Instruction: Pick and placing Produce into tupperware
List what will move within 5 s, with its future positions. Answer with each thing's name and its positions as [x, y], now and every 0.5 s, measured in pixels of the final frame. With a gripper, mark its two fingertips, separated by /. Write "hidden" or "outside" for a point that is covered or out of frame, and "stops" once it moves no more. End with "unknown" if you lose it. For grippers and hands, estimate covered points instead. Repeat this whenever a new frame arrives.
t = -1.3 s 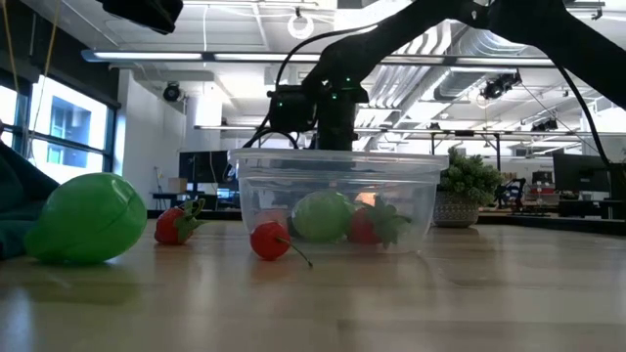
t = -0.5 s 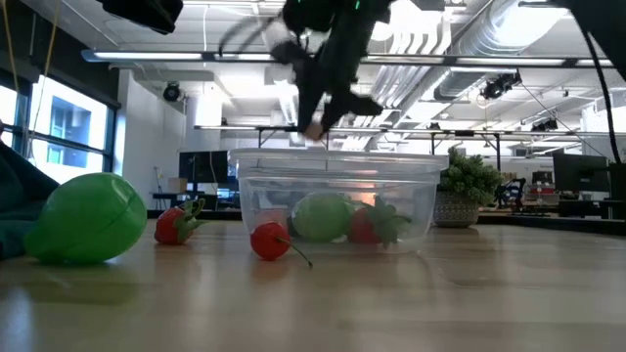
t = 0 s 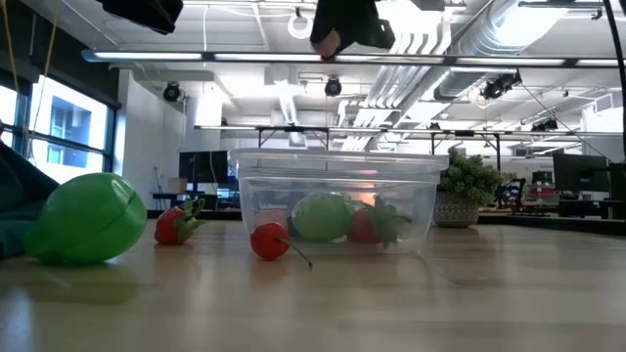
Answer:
small peach-coloured fruit: [327, 44] [324, 88] [321, 132] [318, 176] hidden hidden hidden hidden hidden hidden hidden
robot's right gripper: [316, 45]/[324, 57] [334, 140]/[338, 145] [318, 180]/[323, 185] [314, 179]/[320, 185] [308, 161]/[318, 172] [317, 103]/[333, 114] [321, 188]/[337, 196] [325, 205]/[342, 211] [322, 221]/[339, 225] [324, 224]/[341, 225] [324, 231]/[341, 233]

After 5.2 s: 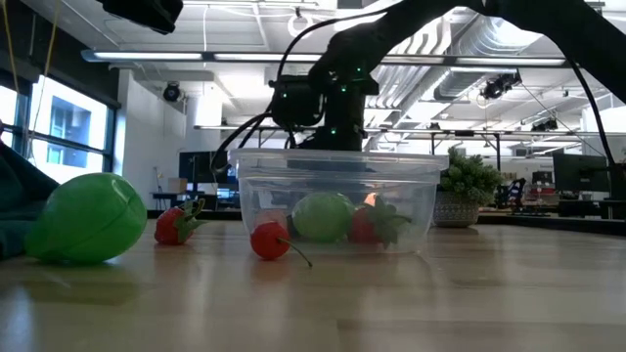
robot's right gripper: [325, 233]/[342, 232] [325, 233]/[338, 231] [329, 233]/[339, 232] [331, 233]/[339, 232] [329, 220]/[336, 220] [313, 141]/[319, 143] [299, 112]/[307, 116] [303, 183]/[312, 186] [295, 192]/[308, 197] [295, 143]/[312, 156] [355, 93]/[362, 103]

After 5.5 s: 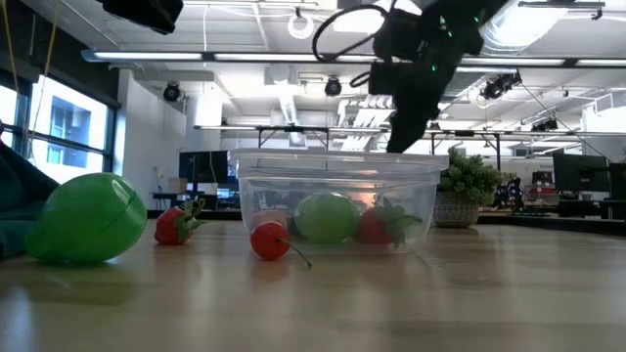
small dark red fruit: hidden hidden hidden hidden hidden hidden hidden hidden [358, 146] [344, 152] [330, 158]
robot's right gripper: [389, 152]/[387, 161] [373, 188]/[374, 192] [372, 205]/[374, 205] [366, 223]/[367, 222] [369, 232]/[370, 230] [364, 230]/[366, 229] [364, 230]/[366, 230] [360, 223]/[362, 223] [353, 113]/[355, 119] [354, 39]/[353, 48] [329, 159]/[327, 166]

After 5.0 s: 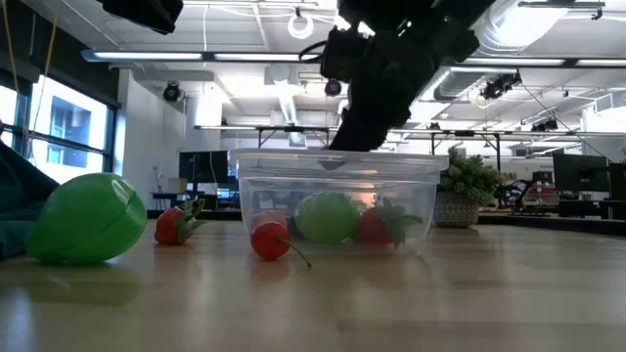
small dark red fruit: [330, 158] [329, 179] hidden hidden hidden hidden hidden hidden hidden hidden hidden
robot's right gripper: [329, 159]/[327, 166] [329, 186]/[326, 193] [317, 142]/[314, 153] [369, 85]/[368, 95] [410, 180]/[409, 186] [405, 212]/[399, 211] [402, 223]/[392, 221] [395, 232]/[385, 228] [397, 235]/[389, 233] stops

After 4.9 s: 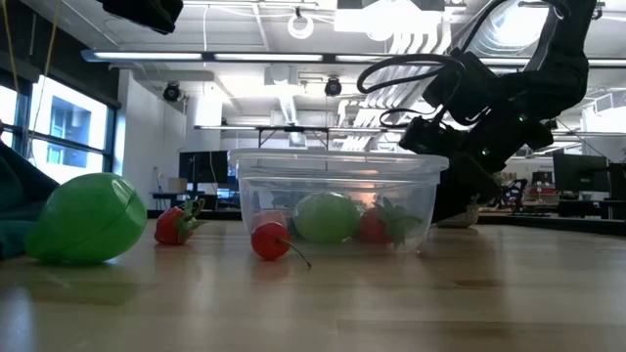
red cherry with stem: [271, 241] [271, 241] [271, 241] [271, 241] [271, 241] [271, 241] [271, 241] [271, 241] [260, 244] [247, 245] [247, 245]
leafy red strawberry: [381, 225] [381, 225] [381, 225] [381, 225] [381, 225] [381, 225] [381, 225] [381, 225] [393, 228] [399, 229] [399, 229]
dark red strawberry: hidden hidden [388, 85] [351, 104] [313, 171] [304, 190] [301, 205] [299, 208] [303, 210] stops
robot's right gripper: [393, 232]/[389, 232] [392, 214]/[390, 217] [389, 105]/[389, 115] [354, 92]/[351, 104] [307, 180]/[304, 187] [304, 181]/[301, 187] [300, 169]/[297, 178] [334, 163]/[325, 173] [355, 150]/[338, 167] [328, 102]/[319, 117] [326, 93]/[326, 105]

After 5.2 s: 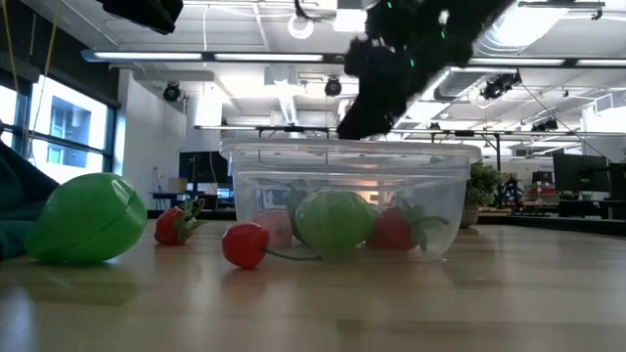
robot's right gripper: [336, 131]/[337, 142] [371, 191]/[371, 192] [378, 218]/[376, 217] [364, 227]/[361, 226] [367, 236]/[365, 236] [376, 248]/[374, 247] [380, 251]/[378, 249] [380, 250]/[378, 249] [379, 249]/[378, 249] [365, 182]/[366, 184] [338, 57]/[338, 63]

